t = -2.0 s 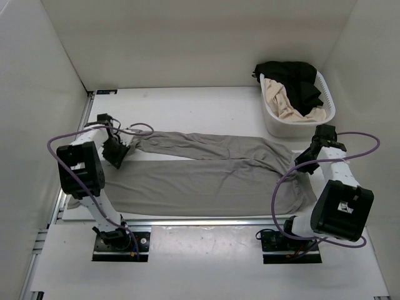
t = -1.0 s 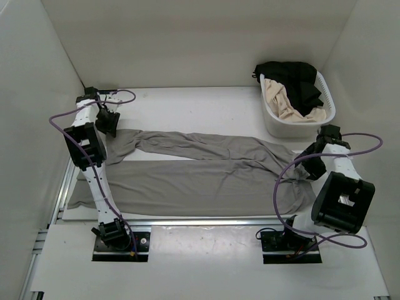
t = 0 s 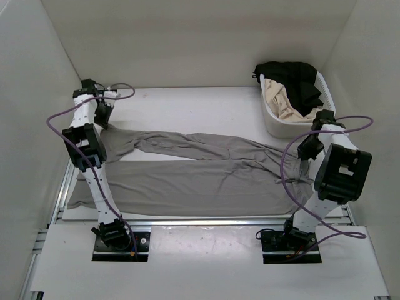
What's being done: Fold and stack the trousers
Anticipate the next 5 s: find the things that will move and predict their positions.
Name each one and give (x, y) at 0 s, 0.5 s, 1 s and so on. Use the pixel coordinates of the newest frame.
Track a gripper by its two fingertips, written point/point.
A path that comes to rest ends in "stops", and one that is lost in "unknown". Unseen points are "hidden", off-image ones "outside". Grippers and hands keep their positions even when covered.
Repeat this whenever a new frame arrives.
grey trousers: (201, 176) (196, 166) (187, 177) (189, 170) (187, 181) (186, 189) (189, 192) (189, 193) (189, 193) (190, 191) (193, 179)
robot's left gripper: (106, 128)/(106, 128) (81, 105)/(81, 105) (73, 154)/(73, 154) (56, 123)/(56, 123) (70, 181)/(70, 181) (48, 177)/(48, 177) (72, 204)/(72, 204) (47, 196)/(56, 198) (88, 178)/(93, 181) (100, 182)/(104, 184) (103, 146)/(109, 148)
robot's right gripper: (301, 159)/(301, 159) (321, 139)/(321, 139) (311, 163)/(311, 163) (321, 134)/(321, 134) (309, 180)/(309, 180) (320, 177)/(320, 177) (307, 205)/(309, 211) (318, 192)/(326, 209) (286, 167)/(286, 167) (273, 179)/(273, 179) (288, 154)/(288, 154)

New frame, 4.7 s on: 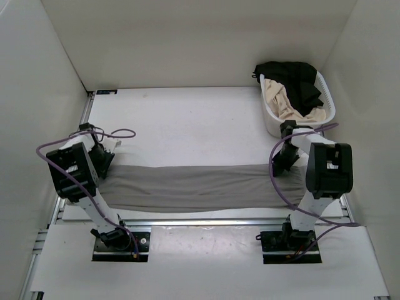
grey trousers: (192, 187) (194, 176) (196, 166) (195, 166) (192, 166) (191, 166) (190, 165) (195, 166) (202, 167) stops
robot's left gripper: (101, 175)/(105, 177) (102, 141)/(108, 144) (95, 171)/(100, 172) (83, 181)/(88, 182) (72, 169)/(80, 169) (82, 175)/(87, 174) (83, 176)/(87, 175) (87, 163)/(93, 163) (108, 173)/(113, 174) stops
robot's right gripper: (276, 175)/(276, 175) (286, 155)/(286, 155) (286, 159)/(286, 159) (283, 177)/(283, 177) (284, 168)/(294, 177) (287, 177)/(298, 196) (287, 188)/(287, 190) (311, 174)/(311, 175) (296, 160)/(297, 161) (318, 164)/(319, 165) (302, 175)/(302, 176)

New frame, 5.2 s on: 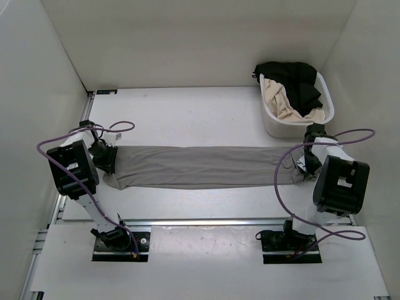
grey trousers: (205, 167) (207, 167) (208, 166) (208, 166) (208, 166) (208, 166) (204, 165) (201, 164) (199, 165) (197, 168) (185, 169)
robot's left gripper: (109, 172)/(114, 172) (108, 172)/(113, 173) (108, 172)/(113, 173) (105, 174)/(110, 175) (96, 176)/(102, 177) (119, 163)/(125, 166) (105, 168)/(112, 170) (102, 168)/(109, 170) (102, 168)/(109, 170) (106, 167)/(112, 169) (106, 168)/(113, 170)
robot's right gripper: (306, 176)/(306, 176) (310, 172)/(322, 182) (315, 163)/(327, 173) (315, 164)/(318, 166) (315, 165)/(319, 168) (313, 164)/(330, 175) (307, 162)/(324, 173) (295, 155)/(311, 167) (302, 160)/(302, 160) (309, 161)/(311, 161) (239, 152)/(240, 152)

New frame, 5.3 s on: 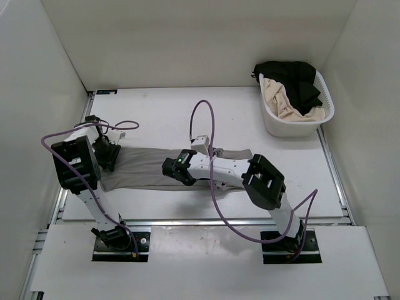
robot's left gripper: (107, 168)/(113, 170) (107, 168)/(113, 170) (107, 164)/(113, 166) (110, 138)/(117, 141) (187, 150)/(188, 161) (209, 176)/(210, 185) (201, 182)/(201, 182) (187, 178)/(189, 184) (175, 167)/(177, 172) stops
robot's right gripper: (215, 169)/(216, 169) (207, 168)/(209, 168) (187, 165)/(204, 161) (178, 150)/(195, 145) (232, 160)/(248, 162) (239, 162)/(254, 166) (239, 163)/(253, 167) (218, 157)/(234, 158) (204, 167)/(219, 166) (210, 167)/(210, 167) (207, 176)/(207, 176)

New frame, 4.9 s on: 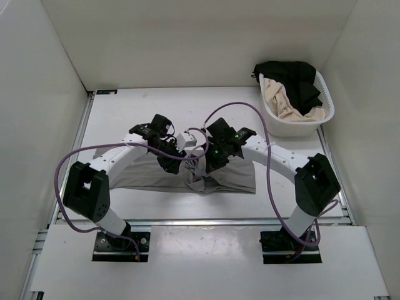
grey trousers: (173, 170) (173, 170) (173, 170) (173, 170) (170, 170) (172, 170) (188, 169) (196, 169) (196, 169) (191, 170) (206, 171)
robot's left gripper: (175, 168)/(178, 173) (176, 166)/(178, 170) (184, 151)/(187, 157) (212, 169)/(214, 176) (195, 175)/(198, 180) (197, 170)/(200, 177) (145, 154)/(151, 160) (129, 170)/(136, 174) (122, 169)/(130, 172) (116, 168)/(124, 171) (122, 166)/(129, 169)
robot's right gripper: (207, 171)/(207, 171) (205, 184)/(207, 183) (213, 179)/(229, 174) (246, 166)/(262, 172) (244, 171)/(254, 176) (245, 175)/(245, 175) (263, 165)/(263, 165) (275, 170)/(275, 170) (268, 167)/(284, 175) (266, 172)/(266, 172) (289, 156)/(289, 156)

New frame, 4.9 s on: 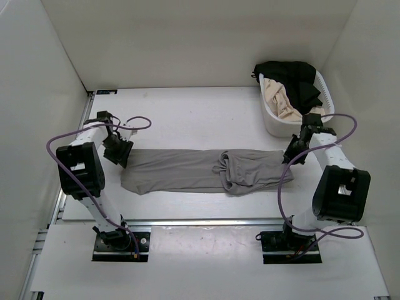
grey trousers: (205, 171) (209, 170) (203, 170) (195, 171) (190, 170) (187, 169) (186, 169) stops
robot's left gripper: (118, 164)/(126, 167) (137, 167)/(144, 170) (155, 168)/(156, 169) (156, 167)/(158, 167) (157, 164)/(158, 165) (141, 146)/(146, 146) (136, 121)/(143, 125) (174, 157)/(178, 162) (165, 170)/(166, 171) (150, 204)/(150, 206) (161, 170)/(165, 178)
robot's right gripper: (284, 163)/(284, 163) (267, 144)/(267, 144) (194, 145)/(194, 145) (182, 150)/(182, 150) (162, 156)/(162, 156) (144, 159)/(159, 151) (189, 154)/(198, 151) (220, 156)/(221, 156) (218, 155)/(218, 155) (219, 158)/(219, 158) (219, 158)/(220, 159)

